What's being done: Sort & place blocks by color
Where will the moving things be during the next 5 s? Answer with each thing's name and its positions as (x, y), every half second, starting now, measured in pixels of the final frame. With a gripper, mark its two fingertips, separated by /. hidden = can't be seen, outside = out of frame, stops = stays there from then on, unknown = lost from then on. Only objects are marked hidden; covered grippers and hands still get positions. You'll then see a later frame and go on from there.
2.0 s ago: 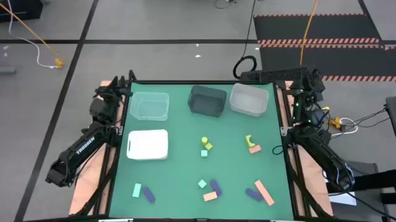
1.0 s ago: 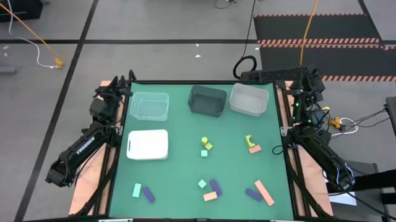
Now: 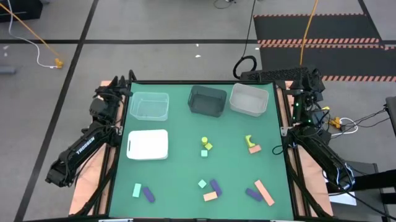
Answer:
robot's right gripper: (297, 74)/(303, 75) (297, 74)/(303, 75) (297, 74)/(304, 76) (297, 74)/(304, 76) (298, 74)/(304, 75) (290, 75)/(292, 75) (278, 76)/(280, 74) (267, 74)/(268, 71) (252, 85)/(251, 83) (244, 107)/(240, 105) (236, 126)/(237, 126)

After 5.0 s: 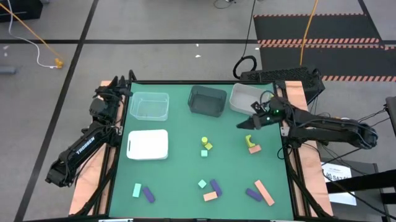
yellow arch block: (249, 141) (249, 141) (249, 141) (249, 141) (249, 141) (248, 135) (239, 106) (240, 89) (246, 80) (253, 72) (252, 77)
robot's left gripper: (118, 76)/(124, 76) (118, 76)/(124, 76) (118, 76)/(124, 76) (118, 76)/(124, 76) (118, 76)/(124, 76) (118, 76)/(124, 76) (118, 76)/(124, 76) (118, 76)/(124, 76) (118, 76)/(124, 76) (126, 78)/(130, 78) (140, 85)/(138, 85)
robot's right gripper: (236, 126)/(237, 126) (234, 121)/(234, 120) (242, 133)/(246, 129) (245, 141)/(251, 137) (245, 141)/(249, 138) (245, 140)/(246, 139) (232, 107)/(233, 106) (233, 91)/(234, 90) (236, 84)/(236, 83) (248, 72)/(249, 72) (251, 79)/(252, 79)

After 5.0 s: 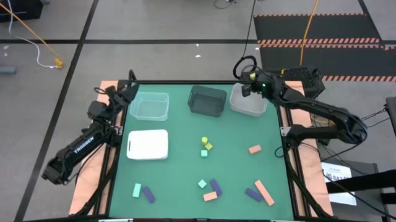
yellow arch block: (252, 77) hidden (243, 94) (243, 95) hidden hidden (243, 95) (243, 95) (243, 95) (243, 95) hidden
yellow cylinder block: (204, 141) (204, 141) (204, 141) (204, 141) (204, 141) (204, 141) (204, 141) (204, 141) (204, 138) (207, 125) (216, 100)
robot's left gripper: (140, 85)/(138, 85) (147, 91)/(144, 91) (147, 93)/(145, 94) (143, 90)/(140, 94) (165, 98)/(165, 101) (183, 115)/(183, 120) (184, 123)/(184, 128) (181, 134)/(181, 141) (181, 138)/(181, 144) (187, 126)/(187, 132) (185, 110)/(188, 116)
robot's right gripper: (251, 79)/(252, 79) (247, 92)/(249, 92) (243, 95)/(247, 94) (241, 95)/(247, 93) (223, 102)/(227, 97) (216, 116)/(218, 108) (205, 136)/(205, 128) (200, 144)/(201, 136) (200, 141)/(201, 137) (199, 127)/(200, 123) (213, 101)/(215, 96)

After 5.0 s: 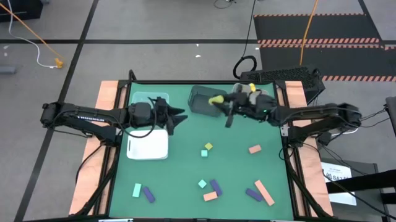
yellow cylinder block: (216, 100) (228, 91) (239, 92) (246, 97) (245, 99) (243, 100) stops
robot's left gripper: (185, 110)/(188, 116) (183, 101)/(187, 105) (182, 97)/(186, 102) (182, 97)/(186, 102) (182, 97)/(186, 102) (185, 105)/(188, 110) (188, 123)/(188, 130) (175, 170)/(174, 173) (130, 194)/(137, 196) (131, 192)/(140, 193) (130, 189)/(139, 190)
robot's right gripper: (213, 101)/(215, 96) (222, 91)/(225, 87) (244, 87)/(248, 86) (252, 99)/(257, 99) (247, 100)/(253, 99) (243, 102)/(251, 101) (238, 104)/(246, 102) (235, 105)/(242, 102) stops

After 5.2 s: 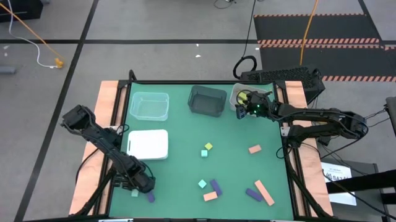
mint rectangular block: (136, 190) (135, 188) (168, 170) (197, 131) (197, 123) (193, 112) (179, 98) hidden hidden hidden hidden
robot's left gripper: (132, 189)/(139, 190) (133, 187)/(139, 188) (167, 167)/(171, 168) (199, 129)/(200, 133) (200, 116)/(201, 122) (197, 107)/(197, 112) (176, 97)/(179, 99) (161, 92)/(165, 93) (143, 102)/(148, 102) (143, 101)/(152, 102) (166, 103)/(171, 104)
robot's right gripper: (235, 105)/(242, 101) (235, 105)/(242, 101) (235, 105)/(242, 101) (235, 105)/(242, 102) (235, 104)/(242, 102) (232, 99)/(239, 98) (230, 94)/(236, 92) stops

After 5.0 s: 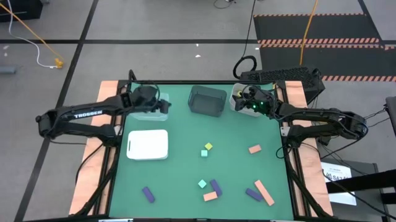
purple rectangular block: (148, 194) (148, 194) (148, 194) (148, 194) (148, 194) (146, 197) (180, 175) (211, 132) (213, 112) (211, 109) (200, 93)
robot's left gripper: (166, 103)/(171, 104) (174, 141)/(177, 143) (156, 174)/(161, 174) (141, 191)/(149, 190) (143, 191)/(150, 190) (145, 191)/(149, 191) (180, 172)/(183, 172) (211, 125)/(212, 128) (212, 107)/(212, 111) (211, 105)/(211, 109) (202, 90)/(204, 93)
robot's right gripper: (232, 95)/(239, 93) (233, 97)/(239, 95) (235, 101)/(242, 99) (236, 103)/(243, 100) (235, 105)/(242, 102) (234, 106)/(241, 102) (233, 104)/(240, 100) (230, 99)/(236, 96) (230, 99)/(236, 96) (230, 98)/(236, 96) (232, 91)/(239, 90)

